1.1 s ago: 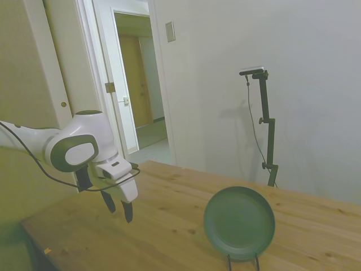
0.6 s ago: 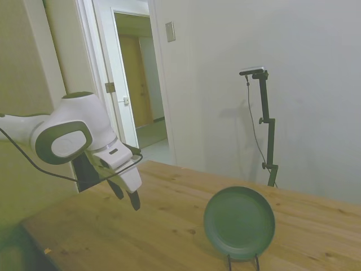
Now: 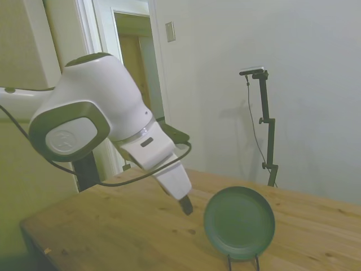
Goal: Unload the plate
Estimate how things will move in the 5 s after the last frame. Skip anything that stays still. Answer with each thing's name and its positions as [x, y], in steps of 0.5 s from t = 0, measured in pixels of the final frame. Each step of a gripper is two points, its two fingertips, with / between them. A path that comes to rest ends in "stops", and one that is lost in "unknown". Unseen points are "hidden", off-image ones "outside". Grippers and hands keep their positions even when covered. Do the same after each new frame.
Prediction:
green plate: [239, 224] [239, 224] [239, 224] [239, 224] [239, 224] [239, 224] [239, 224] [239, 224] [239, 222] [241, 218] [238, 202]
black wire plate stand: [241, 239] [241, 239] [241, 239] [241, 239] [241, 239] [241, 239] [241, 239] [241, 239] [241, 238] [243, 235] [245, 233]
gripper: [191, 212]/[173, 193] [209, 203]/[189, 186] [241, 190]/[220, 174] [245, 184]/[227, 166] [239, 192]/[223, 171] [247, 196]/[231, 174] [240, 195]/[225, 173] [238, 195]/[223, 174] [235, 192]/[225, 177] [232, 187]/[229, 183] [230, 181]/[230, 180]

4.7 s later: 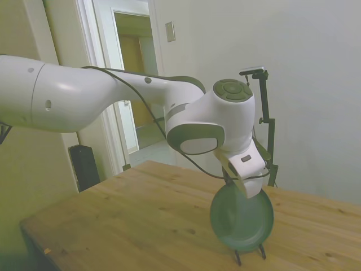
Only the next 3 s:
green plate: [242, 217] [235, 192] [225, 171] [206, 172] [213, 195] [215, 199] [215, 201]
gripper: [231, 185]/[230, 183] [230, 174]/[230, 174] [205, 134]/[205, 134] [192, 144]/[192, 144] [200, 172]/[200, 172] [201, 185]/[201, 185] [200, 178]/[200, 178]

